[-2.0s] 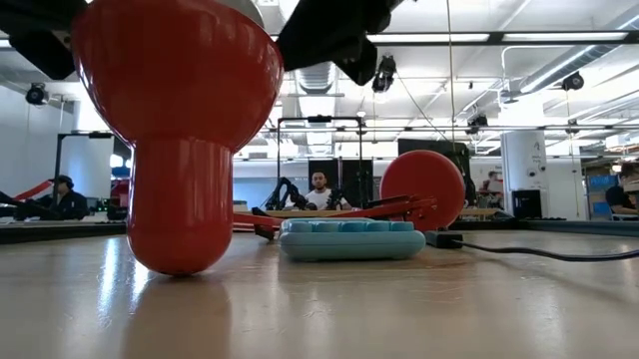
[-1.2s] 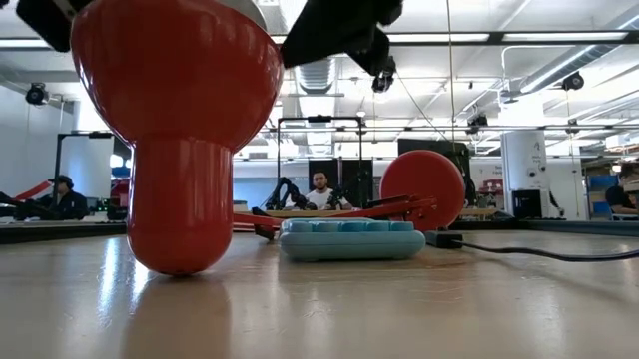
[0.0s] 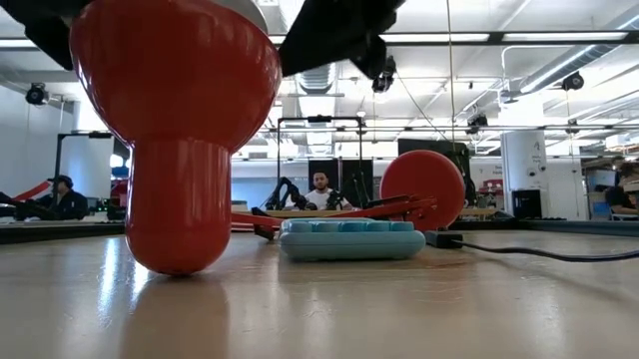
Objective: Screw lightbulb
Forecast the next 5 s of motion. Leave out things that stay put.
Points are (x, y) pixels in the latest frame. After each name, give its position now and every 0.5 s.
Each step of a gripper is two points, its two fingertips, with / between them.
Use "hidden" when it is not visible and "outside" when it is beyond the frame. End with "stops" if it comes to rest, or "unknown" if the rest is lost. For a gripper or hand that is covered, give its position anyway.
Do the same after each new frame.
red desk lamp: (214, 135) (206, 136) (206, 136) (202, 136) (199, 136) (220, 139) (260, 142) (272, 139) (272, 139) (268, 137) (263, 137)
white lightbulb: (182, 18) (174, 20) (180, 19) (173, 20) (168, 21) (183, 23) (220, 24) (241, 22) (243, 22) (241, 21) (235, 22)
light blue keypad: (351, 240) (351, 240) (351, 240) (351, 240) (351, 240) (351, 240) (351, 235) (350, 226) (350, 226) (351, 228) (352, 232)
left gripper: (105, 0)/(100, 60) (88, 20)/(90, 70) (106, 0)/(98, 60) (79, 30)/(78, 38) (65, 76)/(73, 37) (113, 144)/(133, 96) (156, 139)/(177, 101) (168, 98)/(176, 77) (189, 34)/(168, 33) (170, 25)/(167, 21) (146, 37)/(165, 25)
right gripper: (270, 76)/(266, 62) (268, 10)/(266, 0) (270, 70)/(264, 60) (256, 31)/(261, 27) (240, 0)/(255, 0) (229, 2)/(244, 8) (247, 9)/(260, 24) (277, 28)/(282, 35) (307, 59)/(302, 49) (314, 59)/(306, 45) (308, 53)/(302, 41)

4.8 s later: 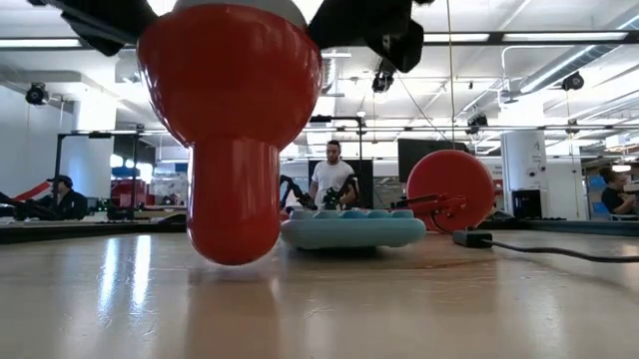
red desk lamp: (265, 135) (260, 142) (260, 142) (260, 143) (256, 144) (253, 146) (249, 146) (245, 146) (240, 148) stops
white lightbulb: (238, 20) (231, 25) (230, 25) (229, 25) (224, 26) (217, 28) (213, 27) (213, 28) (208, 31) stops
left gripper: (142, 43)/(170, 28) (152, 28)/(158, 20) (140, 54)/(152, 31) (141, 41)/(150, 24) (137, 39)/(150, 21) (134, 43)/(148, 23) (132, 40)/(141, 23) (124, 37)/(135, 20) (119, 38)/(142, 16) (121, 45)/(153, 22) (132, 37)/(163, 24)
right gripper: (308, 46)/(302, 35) (308, 64)/(302, 50) (302, 37)/(302, 26) (303, 49)/(299, 37) (307, 50)/(302, 38) (302, 48)/(296, 34) (290, 40)/(286, 30) (290, 33)/(288, 26) (285, 36)/(281, 26) (325, 21)/(323, 12) (395, 27)/(395, 19)

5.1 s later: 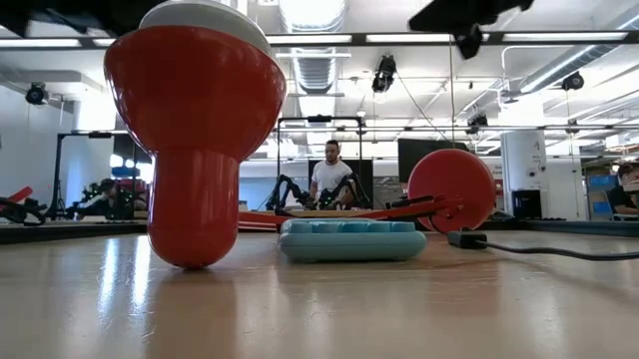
left gripper: (135, 35)/(165, 25) (157, 39)/(175, 44) (162, 51)/(175, 56) (165, 67)/(175, 72) (162, 83)/(172, 88) (160, 105)/(170, 110) (157, 112)/(167, 117) (161, 113)/(171, 118) (163, 113)/(173, 118) (161, 111)/(171, 116) (161, 107)/(171, 112)
right gripper: (409, 28)/(409, 21) (471, 11)/(471, 9) (480, 39)/(480, 34) (485, 57)/(485, 51) (503, 48)/(503, 43) (504, 73)/(504, 68) (497, 101)/(497, 95) (492, 118)/(492, 113) (491, 125)/(491, 120) stops

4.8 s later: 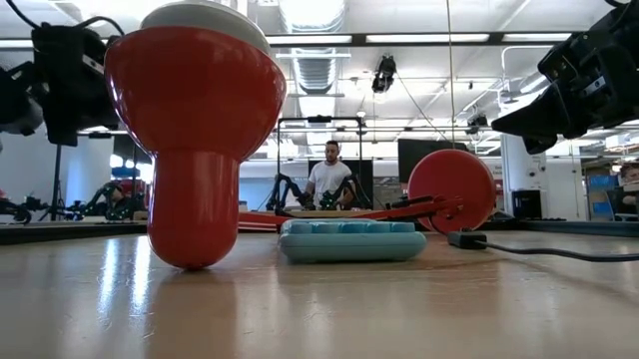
left gripper: (160, 110)/(170, 115) (163, 103)/(173, 108) (162, 94)/(172, 99) (162, 92)/(172, 97) (166, 95)/(176, 100) (170, 94)/(180, 99) (170, 92)/(180, 97) (170, 95)/(180, 100) (175, 76)/(183, 83) (176, 61)/(185, 64) (168, 76)/(187, 60)
right gripper: (491, 127)/(491, 122) (491, 127)/(491, 122) (491, 127)/(491, 122) (491, 127)/(491, 122) (491, 127)/(491, 122) (491, 127)/(491, 122) (491, 127)/(491, 122) (491, 126)/(491, 121) (488, 67)/(488, 61) (456, 17)/(458, 11) (364, 21)/(366, 13)

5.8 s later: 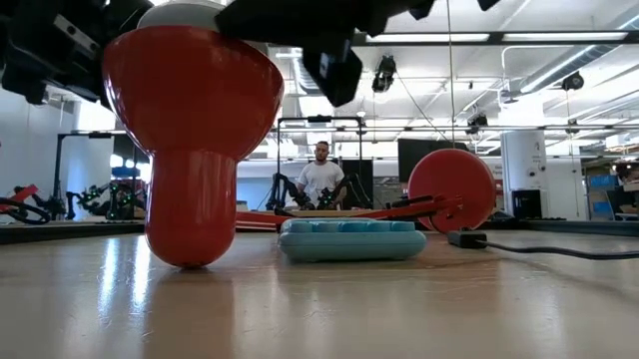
red desk lamp: (236, 150) (237, 148) (239, 145) (242, 143) (250, 140) stops
white lightbulb: (201, 33) (204, 30) (207, 28) (212, 25) (221, 21) stops
left gripper: (155, 100)/(190, 55) (151, 93)/(176, 55) (144, 94)/(172, 53) (135, 93)/(169, 60) (135, 60)/(145, 95) (123, 74)/(159, 59) (131, 71)/(153, 87) (134, 77)/(157, 73) (126, 79)/(165, 41) (120, 72)/(164, 35) (119, 71)/(162, 35)
right gripper: (217, 26)/(220, 16) (261, 63)/(256, 47) (270, 58)/(265, 43) (264, 37)/(261, 26) (313, 80)/(309, 68) (278, 37)/(276, 27) (294, 36)/(291, 27) (290, 35)/(288, 26) (273, 17)/(272, 10) (270, 3)/(270, 0) (265, 8)/(264, 2)

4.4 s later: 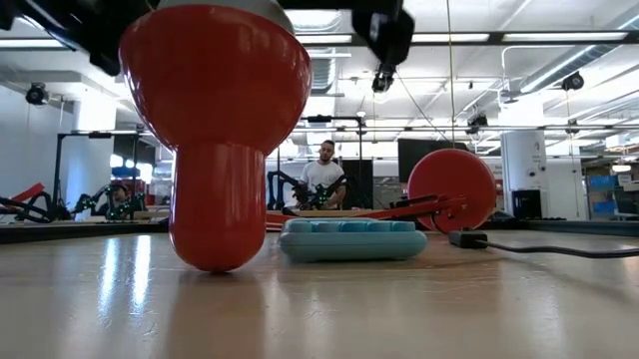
left gripper: (120, 72)/(165, 35) (119, 71)/(163, 35) (118, 70)/(161, 35) (128, 61)/(148, 68) (127, 64)/(152, 57) (125, 68)/(160, 34) (129, 64)/(160, 32) (134, 61)/(160, 30) (135, 58)/(154, 48) (135, 57)/(147, 72) (135, 55)/(140, 95)
right gripper: (272, 2)/(272, 0) (266, 7)/(265, 2) (261, 12)/(259, 3) (287, 30)/(285, 21) (278, 20)/(276, 13) (266, 10)/(264, 3) (276, 16)/(274, 8) (286, 23)/(284, 13) (296, 25)/(293, 15) (306, 26)/(303, 17) (316, 27)/(313, 19)

